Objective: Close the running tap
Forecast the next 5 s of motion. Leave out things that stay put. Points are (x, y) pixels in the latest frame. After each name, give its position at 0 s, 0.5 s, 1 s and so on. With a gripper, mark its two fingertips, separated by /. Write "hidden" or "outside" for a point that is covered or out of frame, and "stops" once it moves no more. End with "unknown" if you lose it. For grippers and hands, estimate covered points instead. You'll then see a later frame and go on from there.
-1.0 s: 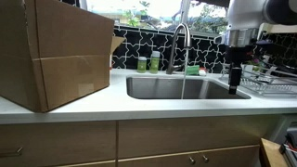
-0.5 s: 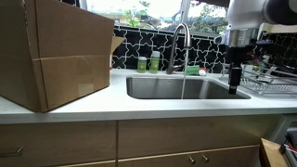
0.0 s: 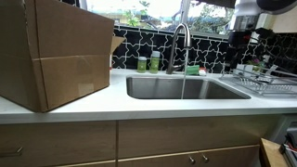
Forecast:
gripper: (233, 69)/(227, 73) (240, 65)/(232, 66) (238, 58)/(227, 57) (221, 55)/(210, 53) (217, 56)/(206, 54) (215, 57)/(204, 55) (205, 60)/(195, 57) (196, 60)/(187, 56) (192, 61)/(184, 58) (190, 61)/(182, 57) (188, 61)/(181, 57)

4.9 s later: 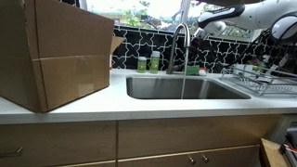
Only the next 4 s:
gripper: (188, 61)/(181, 57) (186, 60)/(179, 57) (186, 60)/(179, 57) (192, 60)/(185, 57) (211, 58)/(202, 54) (228, 50)/(218, 44) (230, 49)/(220, 42) (228, 38)/(222, 29) (228, 33)/(219, 25)

